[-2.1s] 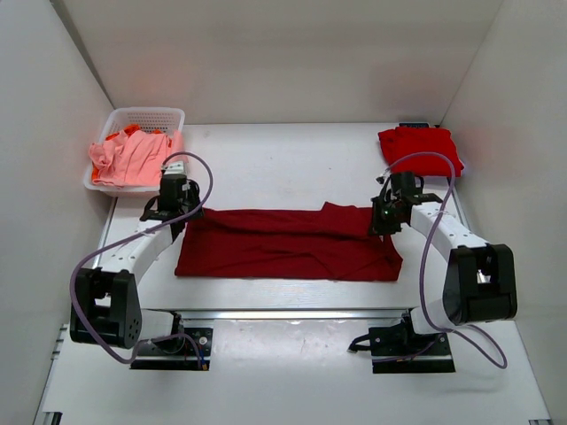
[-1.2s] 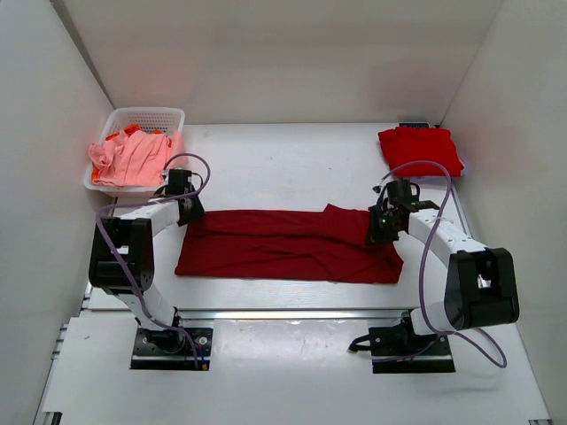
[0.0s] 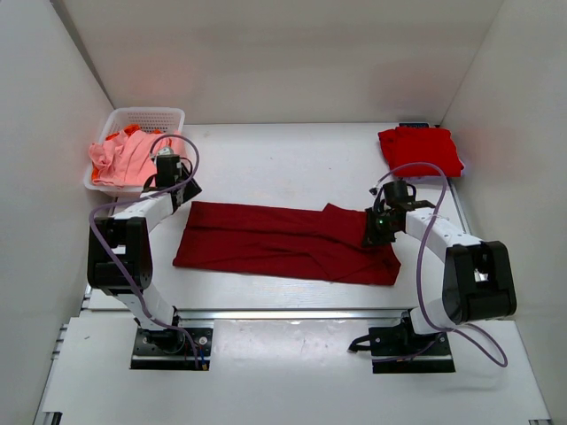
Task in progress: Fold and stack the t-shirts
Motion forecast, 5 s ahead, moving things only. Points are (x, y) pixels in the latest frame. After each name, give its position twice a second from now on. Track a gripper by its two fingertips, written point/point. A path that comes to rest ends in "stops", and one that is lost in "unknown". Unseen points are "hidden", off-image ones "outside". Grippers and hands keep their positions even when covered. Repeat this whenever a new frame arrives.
dark red t-shirt: (289, 243) (289, 243) (289, 244) (290, 246) (291, 247) (286, 236) (287, 221) (293, 214) (294, 212) (293, 213) (287, 219)
robot's left gripper: (189, 193)/(198, 187) (191, 210)/(202, 203) (193, 219)/(201, 215) (193, 216)/(202, 212) (216, 220)/(224, 219) (219, 228)/(226, 228) (254, 256)/(258, 256) (272, 249)/(276, 248) (268, 199)/(272, 198) (281, 171)/(285, 169) (270, 174)/(274, 173)
robot's right gripper: (362, 244)/(362, 244) (362, 245)/(362, 245) (364, 244)/(364, 244) (366, 253)/(375, 254) (363, 251)/(363, 251) (348, 245)/(348, 245) (322, 171)/(322, 171) (353, 150)/(353, 150) (296, 252)/(296, 252) (275, 284)/(275, 284) (303, 289)/(303, 289)

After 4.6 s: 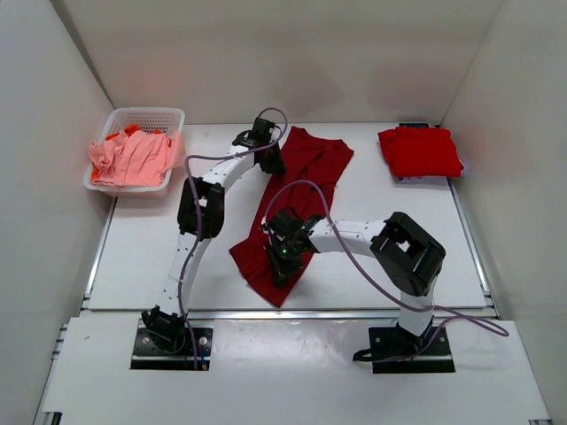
dark red t-shirt: (293, 213) (286, 220) (282, 221) (282, 220) (282, 220) (282, 220) (284, 223) (284, 223) (284, 223) (282, 225) (280, 227)
robot's left gripper: (282, 171)/(286, 170) (268, 175)/(272, 174) (251, 176)/(259, 173) (246, 194)/(259, 190) (232, 270)/(245, 266) (233, 267)/(244, 263) (241, 283)/(252, 281) (249, 286)/(263, 285) (258, 288)/(269, 288) (257, 291)/(257, 291) (253, 294)/(253, 294)
robot's right gripper: (276, 284)/(276, 284) (305, 289)/(305, 289) (309, 288)/(309, 288) (297, 255)/(299, 254) (275, 293)/(279, 290) (276, 295)/(276, 295) (294, 292)/(294, 292) (292, 297)/(292, 297) (282, 296)/(282, 296) (287, 299)/(287, 299) (286, 274)/(286, 274)

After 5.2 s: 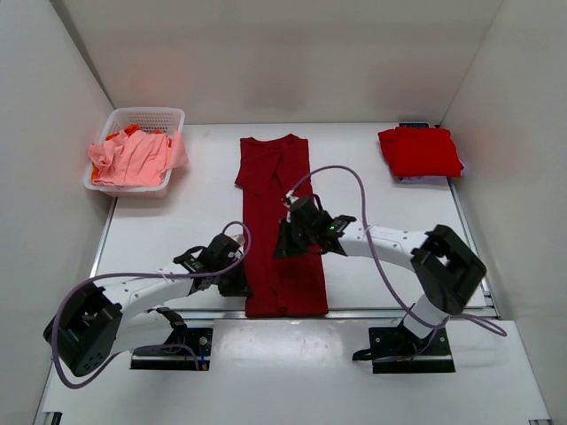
dark red t-shirt: (280, 228) (279, 228) (279, 228) (281, 228) (279, 229) (278, 229) (278, 225) (277, 210) (276, 196) stops
robot's left gripper: (251, 294)/(251, 294) (249, 294)/(249, 294) (245, 292)/(245, 292) (245, 291)/(245, 291) (244, 295)/(244, 295) (246, 300)/(246, 300) (244, 300)/(244, 300) (242, 264)/(242, 264) (242, 202)/(248, 198) (237, 225)/(247, 218) (236, 245)/(246, 237)
robot's right gripper: (273, 256)/(273, 256) (252, 252)/(252, 252) (266, 247)/(266, 247) (280, 240)/(281, 240) (293, 230)/(299, 229) (319, 295)/(331, 294) (314, 305)/(314, 305) (311, 259)/(311, 259) (315, 191)/(317, 191) (319, 221)/(328, 223) (308, 240)/(318, 246)

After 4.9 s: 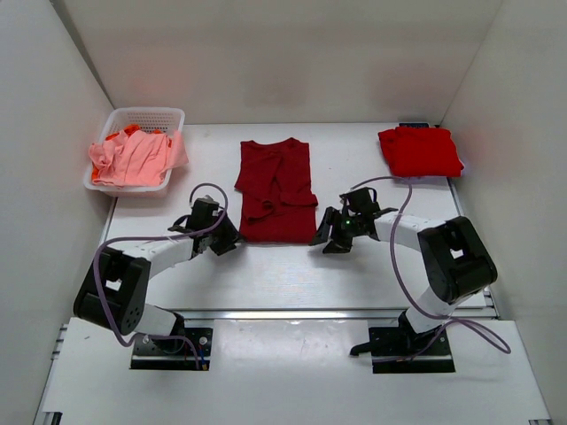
dark red t-shirt: (276, 192) (276, 192) (272, 203) (274, 210) (276, 222) (279, 222) (278, 206) (277, 199) (265, 200) (290, 193) (352, 172)
robot's left gripper: (234, 247)/(245, 239) (246, 238)/(246, 238) (241, 244)/(241, 244) (237, 242)/(237, 242) (238, 274)/(238, 274) (240, 238)/(240, 238) (229, 169)/(241, 159) (230, 212)/(241, 203) (221, 209)/(232, 200) (221, 212)/(231, 204) (226, 217)/(236, 209)
robot's right gripper: (311, 244)/(321, 249) (307, 242)/(307, 242) (308, 245)/(308, 245) (316, 235)/(316, 235) (317, 274)/(317, 274) (314, 229)/(314, 229) (319, 166)/(333, 169) (310, 196)/(329, 200) (288, 204)/(289, 205) (316, 191)/(317, 191) (376, 150)/(378, 149)

